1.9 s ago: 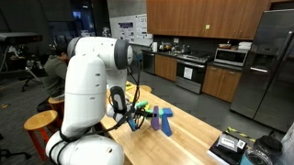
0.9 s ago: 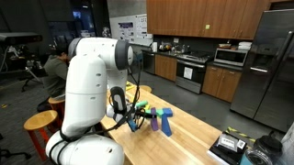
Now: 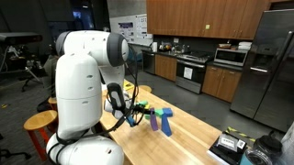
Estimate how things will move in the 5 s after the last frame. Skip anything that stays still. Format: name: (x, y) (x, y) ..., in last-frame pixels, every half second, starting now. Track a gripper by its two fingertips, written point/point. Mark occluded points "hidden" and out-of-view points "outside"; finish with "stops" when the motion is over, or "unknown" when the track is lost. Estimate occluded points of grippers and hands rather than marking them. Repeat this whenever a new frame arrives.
gripper: (155, 112)/(149, 110) (153, 109)/(147, 107) (147, 108)/(141, 105) (141, 110)/(134, 107) (137, 114)/(129, 111) (136, 114)/(127, 111) (138, 107)/(130, 104) (142, 104)/(136, 101) (146, 105)/(140, 102) (149, 105)/(143, 102) (152, 105)/(147, 101)

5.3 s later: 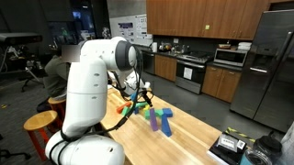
gripper: (152, 106)/(149, 101) (152, 108)/(149, 103) (151, 110)/(149, 104) (150, 111)/(149, 105) (153, 111)/(152, 104) (153, 111)/(151, 105) (153, 112)/(151, 106) (152, 113)/(151, 107) (152, 114)/(150, 107) stops

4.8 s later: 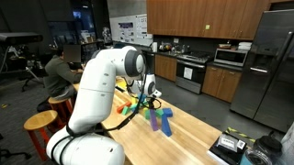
green arch block: (154, 114) (154, 113) (153, 112) (153, 109) (153, 107) (153, 105) (151, 104) (147, 103) (142, 102) (138, 102) (136, 105)
gripper: (153, 114)/(151, 108) (152, 114)/(151, 111) (153, 113)/(151, 110) (152, 109)/(151, 106) (152, 106)/(151, 103) (152, 105)/(151, 102) (150, 105)/(149, 101) (146, 104)/(145, 100) (139, 103)/(137, 99) (134, 102)/(132, 98) (131, 106)/(129, 102)

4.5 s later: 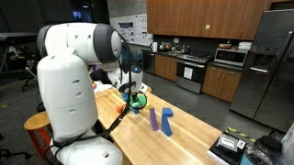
green arch block: (138, 102) (136, 105) (134, 107) (132, 109) (131, 111) (131, 113) (123, 113) (119, 113) (120, 115) (123, 118) (126, 120)
gripper: (134, 102)/(132, 98) (132, 106)/(129, 101) (130, 111)/(127, 106) (128, 112)/(125, 107) (129, 114)/(126, 109) (129, 115)/(126, 110) (120, 114)/(117, 109) (119, 114)/(116, 108) (121, 115)/(118, 110) (124, 120)/(119, 115) (128, 123)/(123, 119)

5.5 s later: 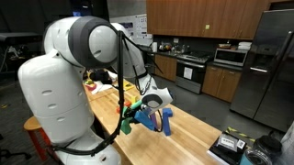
purple wedge block: (153, 120) (153, 120) (151, 118) (149, 117) stops
green arch block: (126, 121) (120, 118) (116, 112) (116, 112) (116, 111) (119, 111) (121, 111) (124, 112) (125, 113) stops
gripper: (127, 123)/(123, 120) (123, 120)/(119, 117) (117, 114)/(113, 111) (116, 113)/(113, 110) (117, 113)/(114, 110) (118, 113)/(115, 110) (121, 112)/(119, 109) (124, 114)/(122, 111) (126, 115)/(124, 111) stops

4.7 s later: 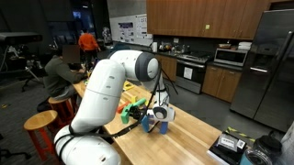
gripper: (127, 115)/(126, 111) (127, 115)/(126, 111) (129, 116)/(126, 110) (130, 116)/(127, 109) (133, 113)/(128, 106) (130, 110)/(121, 105) (126, 109)/(114, 106) (123, 110)/(111, 109) (127, 111)/(115, 111) (128, 114)/(117, 116) (129, 117)/(118, 120)

